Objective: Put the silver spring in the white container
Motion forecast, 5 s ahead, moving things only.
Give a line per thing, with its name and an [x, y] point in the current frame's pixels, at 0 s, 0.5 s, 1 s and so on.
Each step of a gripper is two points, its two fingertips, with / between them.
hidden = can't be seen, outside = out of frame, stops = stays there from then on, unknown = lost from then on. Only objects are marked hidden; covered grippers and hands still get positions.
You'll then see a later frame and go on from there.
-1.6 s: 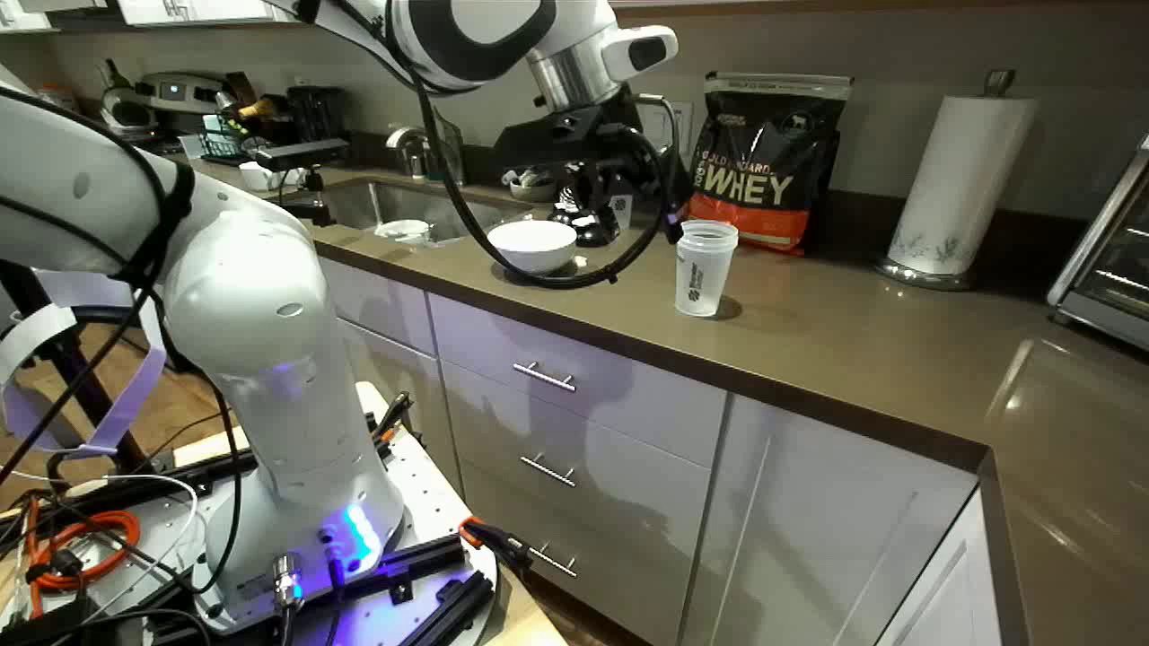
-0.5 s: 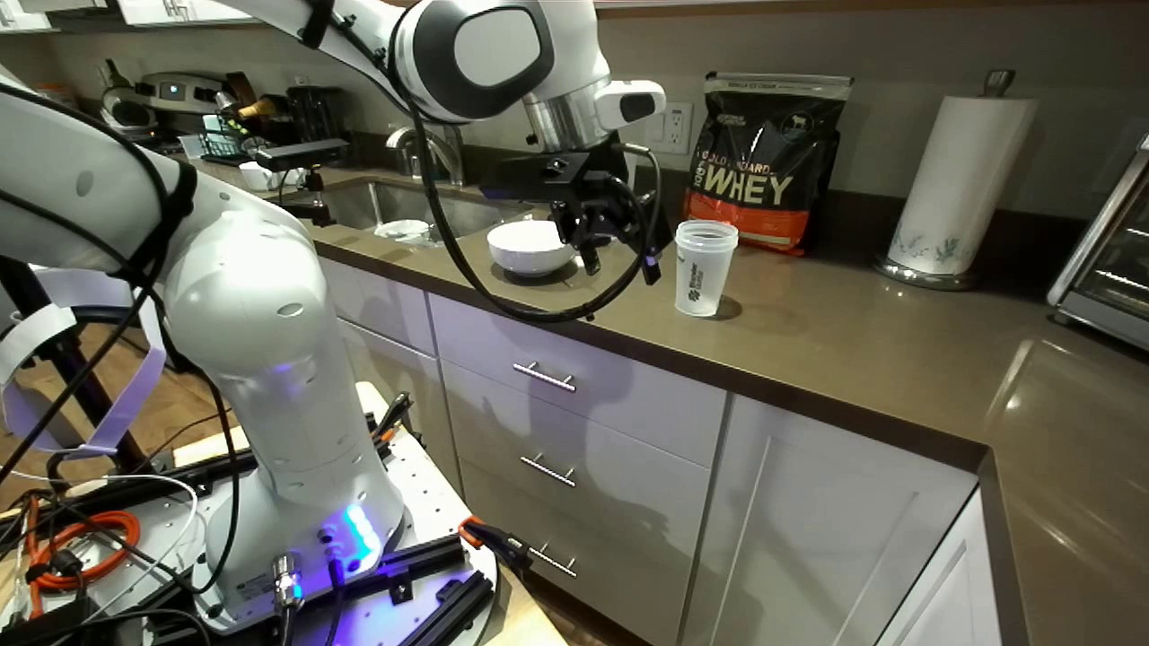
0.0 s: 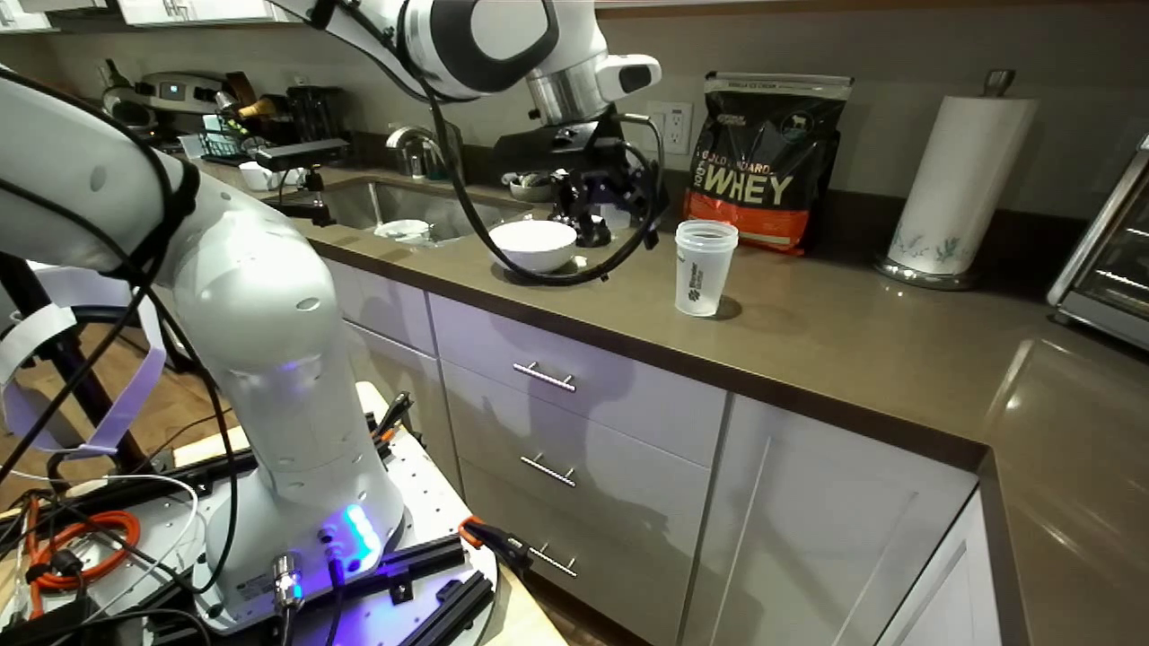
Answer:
gripper: [650, 247]/[596, 245] [616, 207]/[565, 211] [601, 157]/[552, 168] [572, 161]/[526, 169] [552, 171]/[509, 178] [538, 183]/[497, 190] [531, 195]/[494, 207] [536, 197]/[501, 210] [528, 196]/[494, 211] [525, 202]/[496, 219] [524, 204]/[497, 222]

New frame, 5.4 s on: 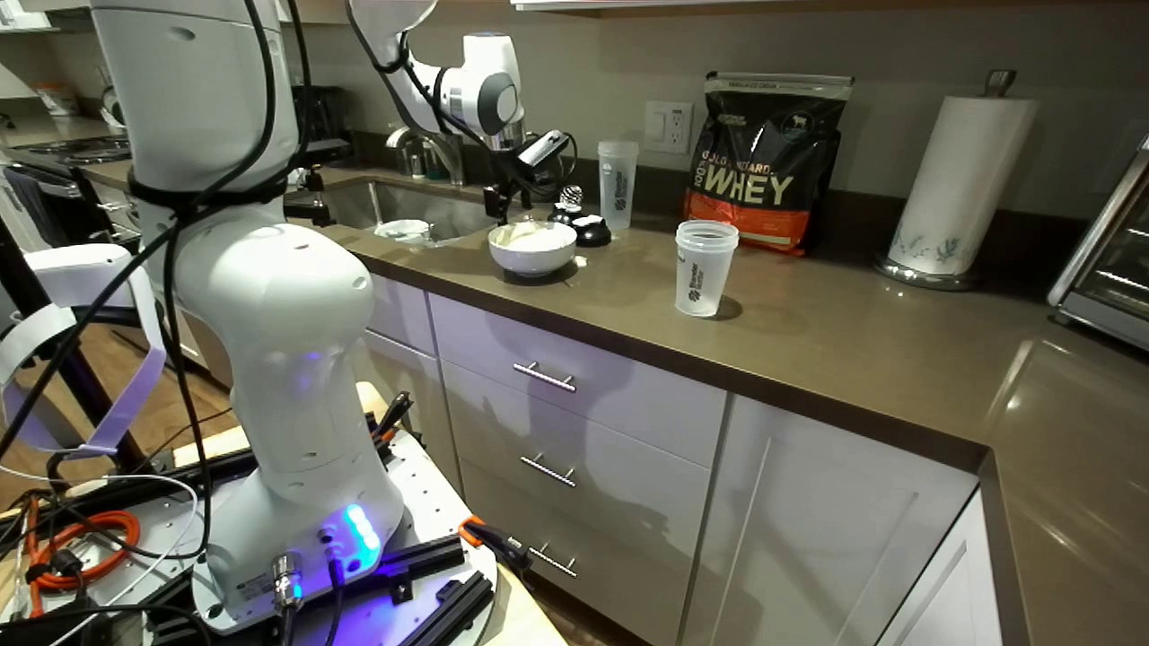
gripper: [526, 209]/[504, 229] [529, 203]/[512, 224] [534, 209]/[520, 231] [537, 212]/[526, 233] stops

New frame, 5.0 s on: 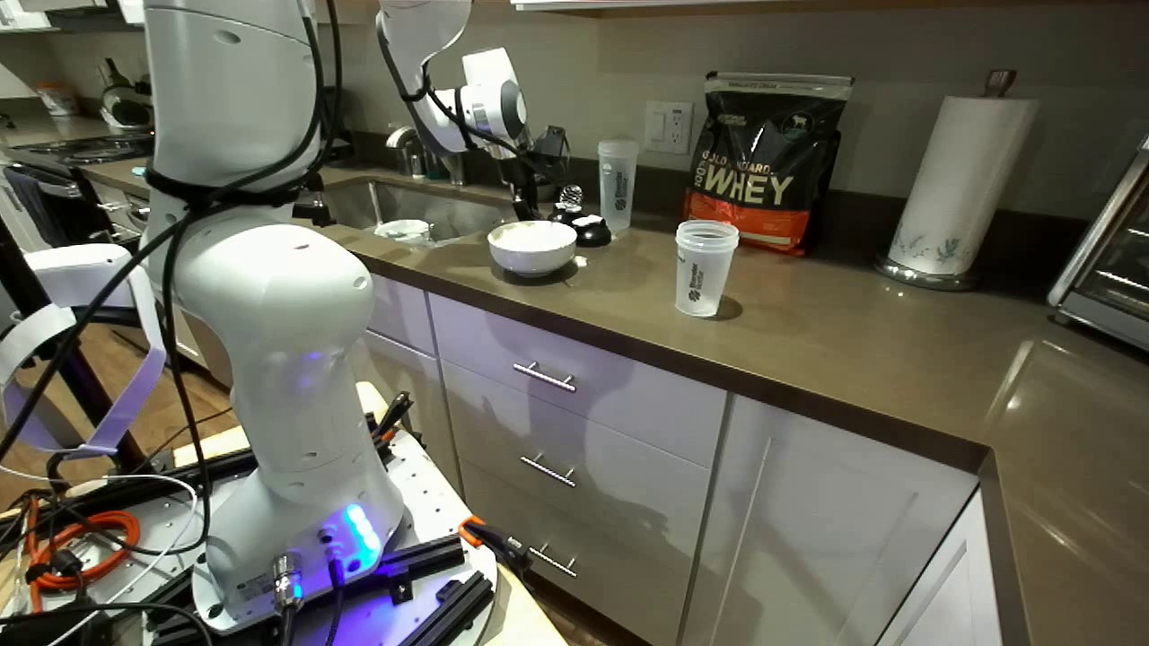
silver wire spring ball: [530, 222] [530, 216] [533, 205] [535, 192] [535, 182] [535, 171] [507, 158] [504, 152] [544, 159] [594, 169] [643, 180]
gripper: [536, 219]/[533, 231] [536, 212]/[534, 224] [536, 202]/[534, 214] [537, 189]/[534, 203] [547, 181]/[542, 193] [544, 170]/[535, 183] [516, 160]/[501, 173] [507, 152]/[487, 166] [605, 191]/[583, 202] [662, 209]/[642, 218] [666, 187]/[645, 196]

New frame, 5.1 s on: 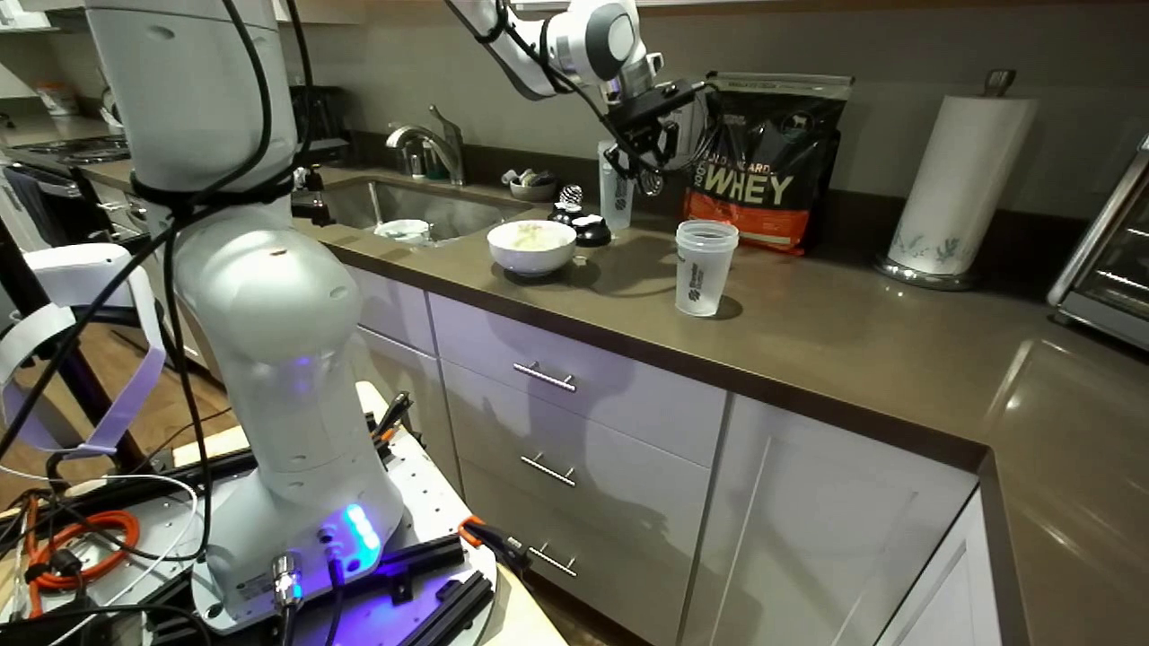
silver wire spring ball: [650, 181] [643, 168] [641, 165] [650, 162] [670, 176] [683, 191] [693, 209] [700, 230] [698, 269] [697, 294] [697, 294]
gripper: [664, 184]/[644, 193] [655, 171]/[639, 178] [653, 167]/[635, 175] [664, 166]/[643, 174] [685, 180]/[663, 187] [696, 197]/[674, 203] [704, 214]/[684, 218] [715, 218]/[695, 223] [729, 207]/[683, 218] [735, 199]/[677, 213] [714, 193]/[657, 205]

